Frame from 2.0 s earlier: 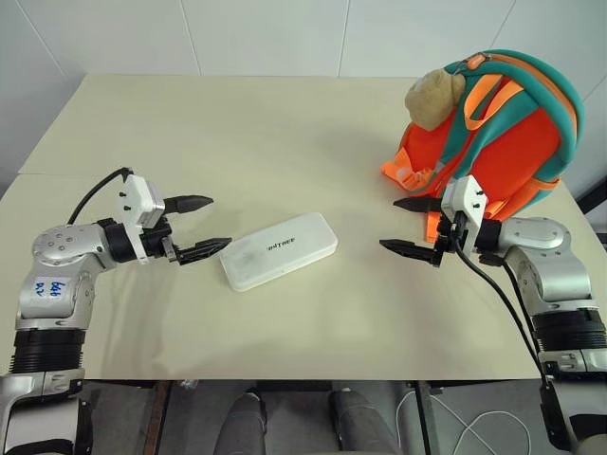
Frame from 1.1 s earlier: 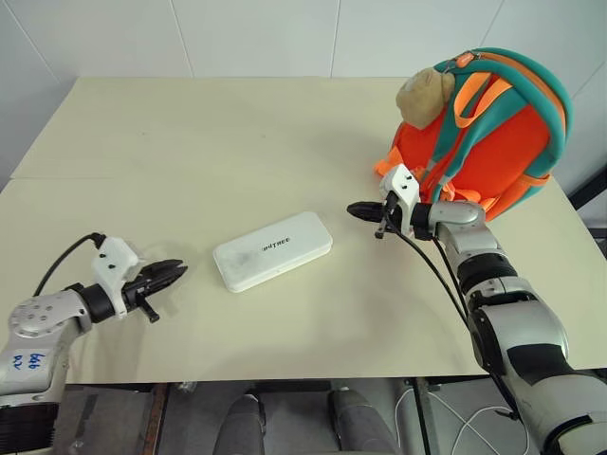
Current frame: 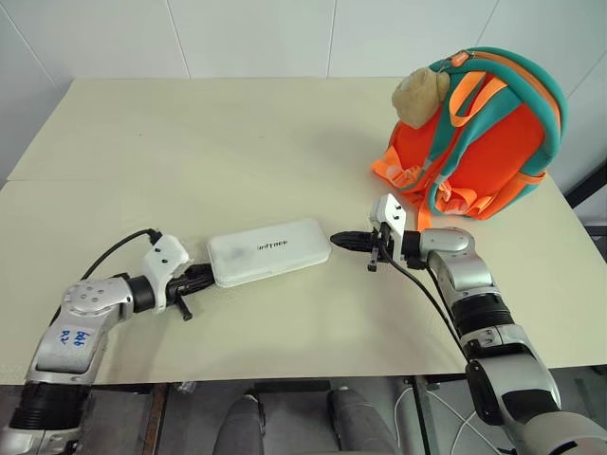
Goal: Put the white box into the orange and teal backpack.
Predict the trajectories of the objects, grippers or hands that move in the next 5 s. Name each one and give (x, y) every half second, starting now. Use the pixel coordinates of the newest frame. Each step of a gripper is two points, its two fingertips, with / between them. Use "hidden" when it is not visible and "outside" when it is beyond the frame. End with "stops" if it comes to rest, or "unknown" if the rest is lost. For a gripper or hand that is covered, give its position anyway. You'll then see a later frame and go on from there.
white box: (269, 252) (273, 253) (280, 255) (293, 262) (305, 268) (310, 271) (312, 271) (313, 265) (310, 253) (307, 241) (291, 237)
orange and teal backpack: (477, 136) (481, 137) (483, 137) (483, 137) (483, 137) (483, 137) (488, 139) (496, 142) stops
tan plush keychain: (421, 98) (425, 98) (427, 99) (427, 99) (427, 99) (427, 99) (432, 100) (441, 102) stops
left gripper: (214, 268)/(218, 275) (216, 264)/(219, 271) (218, 260)/(223, 267) (219, 259)/(228, 275) (220, 259)/(233, 282) (221, 260)/(236, 278) (247, 268)/(254, 266) (260, 265)/(269, 262) (264, 258)/(272, 255) (267, 251)/(276, 247) (255, 251)/(263, 248)
right gripper: (331, 237)/(329, 239) (332, 236)/(331, 239) (341, 239)/(338, 244) (366, 242)/(360, 255) (390, 244)/(381, 266) (400, 248)/(390, 279) (382, 259)/(374, 289) (381, 255)/(370, 285) (406, 239)/(388, 267) (432, 223)/(407, 248) (482, 191)/(445, 207)

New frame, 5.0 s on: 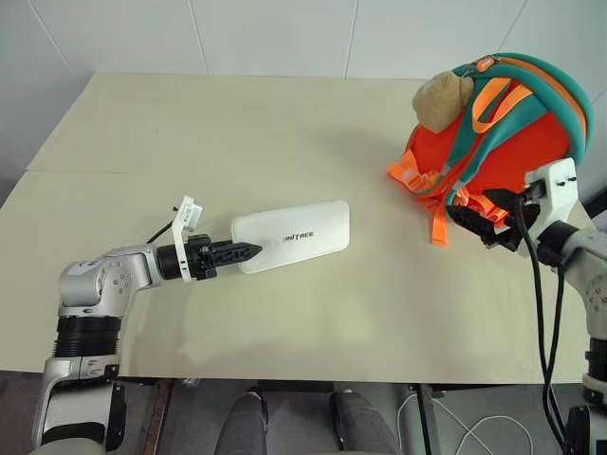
white box: (291, 237) (271, 237) (249, 242) (248, 211) (252, 175) (286, 188) hidden hidden hidden hidden hidden
orange and teal backpack: (496, 142) (483, 133) (439, 148) (418, 172) (414, 185) (415, 192) (414, 195) (413, 198) (413, 200) (411, 198) (406, 198)
tan plush keychain: (441, 102) (427, 86) (372, 129) (358, 167) (368, 190) (365, 198) (362, 205) (359, 208) (352, 206) (349, 202) (330, 200)
left gripper: (255, 251)/(263, 248) (239, 256)/(246, 253) (219, 261)/(225, 258) (210, 230)/(218, 234) (204, 195)/(216, 209) (231, 196)/(242, 213) (270, 181)/(276, 205) (316, 166)/(317, 200) (319, 158)/(317, 206) (311, 181)/(309, 233) (337, 173)/(342, 223)
right gripper: (482, 191)/(445, 207) (436, 142)/(402, 148) (381, 180)/(365, 176) (386, 221)/(376, 219) (402, 238)/(396, 237) (394, 245)/(388, 245) (390, 248)/(383, 248) (386, 250)/(379, 250) (383, 250)/(375, 249) (380, 248)/(373, 247) (373, 249)/(365, 248)

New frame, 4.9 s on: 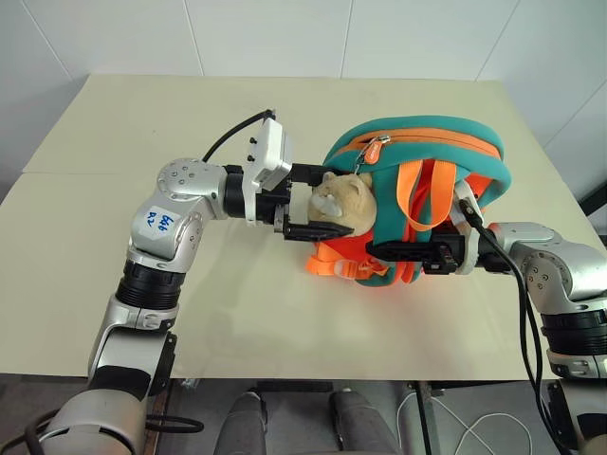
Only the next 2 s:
tan plush keychain: (342, 204) (282, 183) (280, 203) (293, 230) (291, 215)
left gripper: (351, 176)/(355, 230) (283, 161)/(290, 194) (277, 187)/(286, 207) (283, 221)/(292, 245) (242, 237)/(252, 273)
right gripper: (373, 249)/(365, 248) (373, 250)/(366, 249) (377, 252)/(370, 251) (385, 247)/(377, 251) (432, 240)/(421, 272)

